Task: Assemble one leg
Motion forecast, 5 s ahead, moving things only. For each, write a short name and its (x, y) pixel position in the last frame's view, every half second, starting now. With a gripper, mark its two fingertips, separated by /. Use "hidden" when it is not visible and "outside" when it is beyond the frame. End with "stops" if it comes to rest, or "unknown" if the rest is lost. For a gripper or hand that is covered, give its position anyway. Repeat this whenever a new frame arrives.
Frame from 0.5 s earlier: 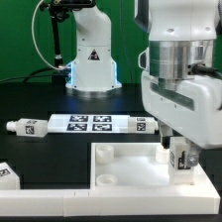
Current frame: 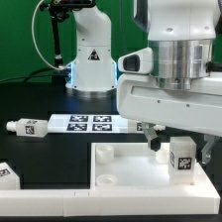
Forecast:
gripper: (159, 150)/(198, 159) (163, 152)/(208, 155) (174, 152)/(193, 156) (180, 151)/(186, 158) (183, 152)/(186, 159) (180, 149)/(201, 160) (170, 151)/(207, 160) (170, 154)/(205, 157) (175, 154)/(192, 158) (182, 154)/(186, 161) (186, 154)/(184, 161)

